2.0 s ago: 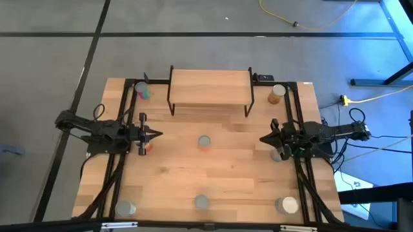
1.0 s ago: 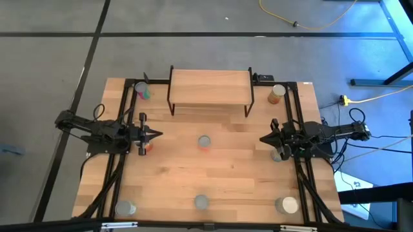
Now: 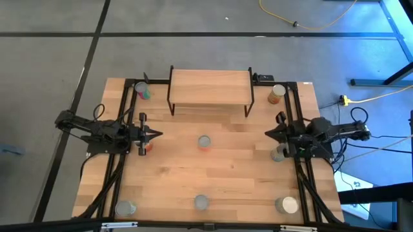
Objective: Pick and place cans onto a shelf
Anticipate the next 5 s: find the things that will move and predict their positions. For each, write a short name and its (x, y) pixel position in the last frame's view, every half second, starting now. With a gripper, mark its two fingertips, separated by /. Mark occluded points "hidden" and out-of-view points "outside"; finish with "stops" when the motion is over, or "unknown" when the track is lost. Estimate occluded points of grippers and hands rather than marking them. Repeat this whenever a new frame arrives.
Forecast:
robot's left gripper: (163, 134)/(163, 134) (163, 133)/(163, 133) (159, 120)/(159, 120) stops
robot's right gripper: (265, 133)/(265, 132) (273, 117)/(273, 116) (276, 115)/(276, 114) (266, 112)/(267, 111) (266, 129)/(267, 126) (280, 145)/(280, 141) (282, 153)/(283, 149) (279, 156)/(280, 152) (279, 156)/(281, 153) (279, 155)/(281, 152) (277, 151)/(277, 151)

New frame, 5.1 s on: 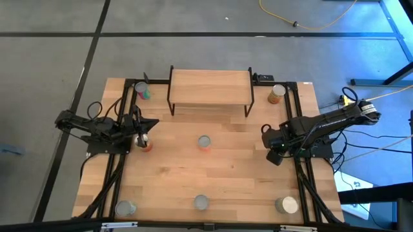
can with blue and yellow label: hidden (268, 149) (264, 135) (253, 119) (242, 100) (235, 86) (233, 84) hidden hidden hidden hidden
robot's right gripper: (277, 151)/(277, 151) (271, 148)/(271, 148) (268, 135)/(268, 135) (260, 122)/(260, 122) (246, 100)/(246, 100) (237, 82)/(237, 82) (236, 84)/(236, 84) (235, 85)/(236, 83) (231, 87)/(231, 86) (228, 96)/(228, 96) (232, 88)/(232, 88)

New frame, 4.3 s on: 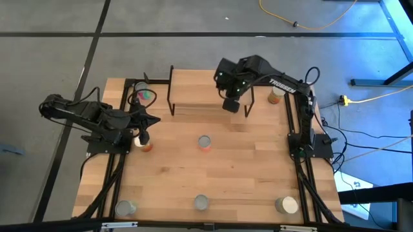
robot's right gripper: (230, 97)/(230, 97) (230, 91)/(230, 91) (236, 82)/(236, 82) (239, 78)/(239, 78) (231, 90)/(231, 90) (242, 111)/(242, 111) (278, 162)/(278, 162) (295, 179)/(294, 177) (292, 194)/(291, 192) (286, 191)/(285, 189) (287, 199)/(286, 194)

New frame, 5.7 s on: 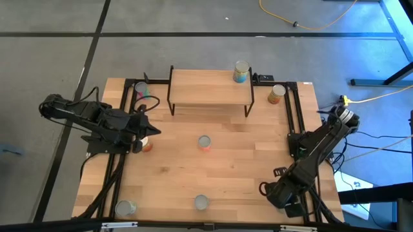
can with pale label: (286, 206) (286, 206) (286, 206) (286, 206) (285, 205) (279, 199) (268, 182) (263, 173) (261, 168) stops
robot's right gripper: (286, 201)/(284, 196) (288, 199)/(286, 195) (289, 199)/(287, 195) (287, 199)/(286, 195) (286, 197)/(286, 197) (278, 187)/(278, 187) (269, 174)/(269, 174) (263, 162)/(263, 162) (261, 159)/(261, 157) stops

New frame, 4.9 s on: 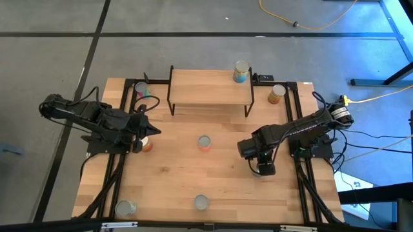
can with pale label: (261, 168) (261, 168) (262, 169) (262, 171) (259, 165) (254, 159) (249, 146) (244, 128) (238, 108) (238, 94) (239, 93)
robot's right gripper: (263, 161)/(263, 159) (262, 161)/(261, 158) (264, 164)/(263, 161) (262, 162)/(262, 162) (256, 157)/(256, 157) (254, 153)/(254, 153) (253, 142)/(253, 142) (250, 122)/(250, 122) (240, 99)/(240, 99) (241, 88)/(241, 88) (243, 84)/(243, 84)

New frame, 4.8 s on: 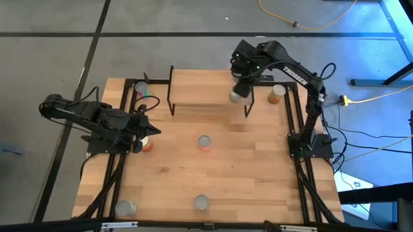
robot's left gripper: (161, 132)/(161, 132) (161, 132)/(161, 132) (161, 132)/(161, 132) (161, 132)/(161, 132) (161, 132)/(161, 132) (161, 132)/(161, 132) (161, 132)/(161, 132) (161, 132)/(161, 132) (147, 136)/(147, 136) (142, 145)/(143, 146) (146, 141)/(147, 142)
robot's right gripper: (242, 85)/(242, 85) (244, 83)/(244, 83) (247, 79)/(247, 79) (234, 90)/(234, 90) (232, 100)/(232, 100) (235, 95)/(235, 95) (226, 103)/(226, 103) (226, 112)/(226, 112) (229, 123)/(229, 123) stops

